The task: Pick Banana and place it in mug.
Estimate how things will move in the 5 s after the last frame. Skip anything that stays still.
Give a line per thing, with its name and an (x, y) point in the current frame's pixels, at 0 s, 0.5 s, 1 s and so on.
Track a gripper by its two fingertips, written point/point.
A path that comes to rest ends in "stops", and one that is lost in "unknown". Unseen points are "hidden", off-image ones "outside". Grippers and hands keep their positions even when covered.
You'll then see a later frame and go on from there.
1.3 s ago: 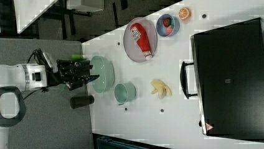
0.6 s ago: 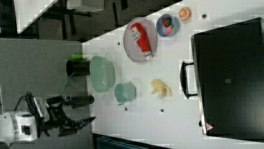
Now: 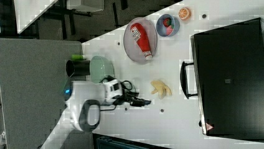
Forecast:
yellow peeled banana: (161, 88) (161, 88) (161, 88) (159, 88) (153, 88) (130, 89) (110, 91) (109, 92) (108, 93) (112, 94) (123, 93)
black robot gripper: (146, 101)/(151, 102) (154, 97)/(158, 98) (162, 93)/(165, 93) (164, 91)/(167, 91) (157, 91)/(161, 91) (134, 93)/(138, 93) (114, 96)/(118, 96) (112, 97)/(116, 97) (110, 97)/(114, 99) (109, 96)/(114, 99) (108, 91)/(117, 99)

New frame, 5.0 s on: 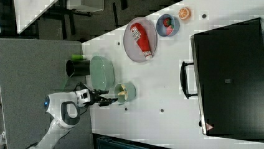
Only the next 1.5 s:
black robot gripper: (109, 91)/(118, 99) (99, 85)/(107, 97) (90, 82)/(98, 97) (83, 87)/(93, 109)

